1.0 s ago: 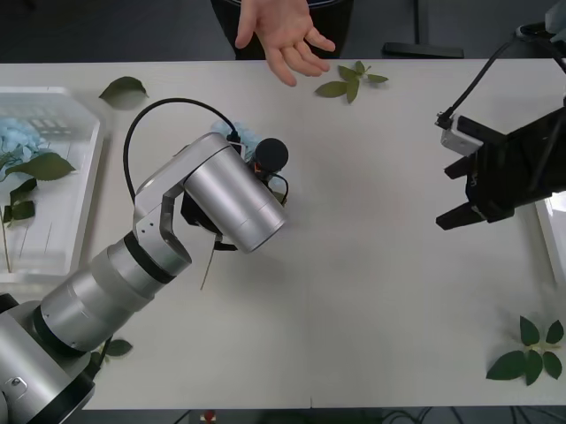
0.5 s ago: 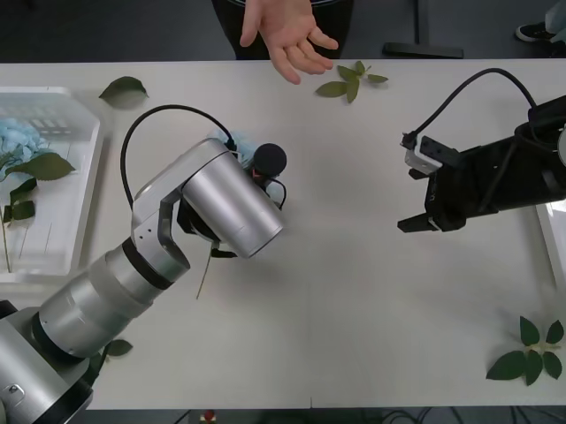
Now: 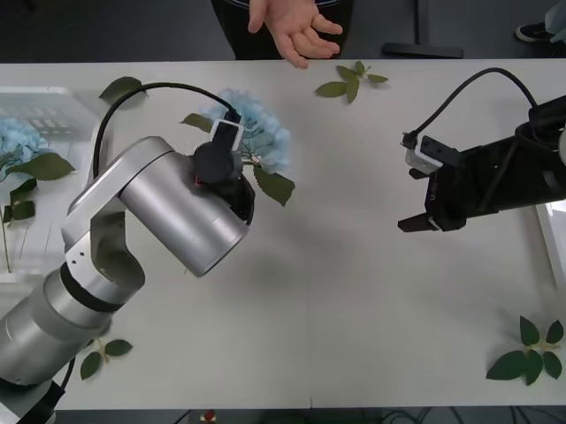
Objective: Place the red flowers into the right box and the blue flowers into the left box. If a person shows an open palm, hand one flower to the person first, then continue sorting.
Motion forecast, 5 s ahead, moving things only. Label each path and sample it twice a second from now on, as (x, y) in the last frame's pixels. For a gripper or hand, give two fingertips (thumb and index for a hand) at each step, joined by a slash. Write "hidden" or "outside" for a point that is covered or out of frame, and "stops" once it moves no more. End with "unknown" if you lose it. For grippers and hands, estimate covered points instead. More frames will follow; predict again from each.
blue flower with stem: (240, 159) hidden hidden hidden hidden (407, 2) (411, 5) (421, 13) (414, 7) hidden hidden
human hand: (253, 31)/(305, 67) (250, 31)/(301, 64) (248, 31)/(297, 60) (246, 31)/(294, 57) outside outside outside outside outside outside outside
robot's left gripper: (221, 192)/(220, 192) (279, 172)/(279, 172) (311, 95)/(310, 95) outside outside outside outside outside outside outside outside

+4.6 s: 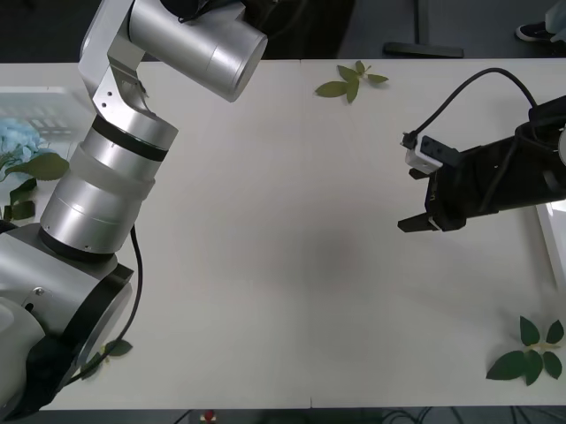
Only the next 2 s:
robot's left gripper: outside outside outside (117, 64)/(89, 18) (106, 114)/(101, 67)

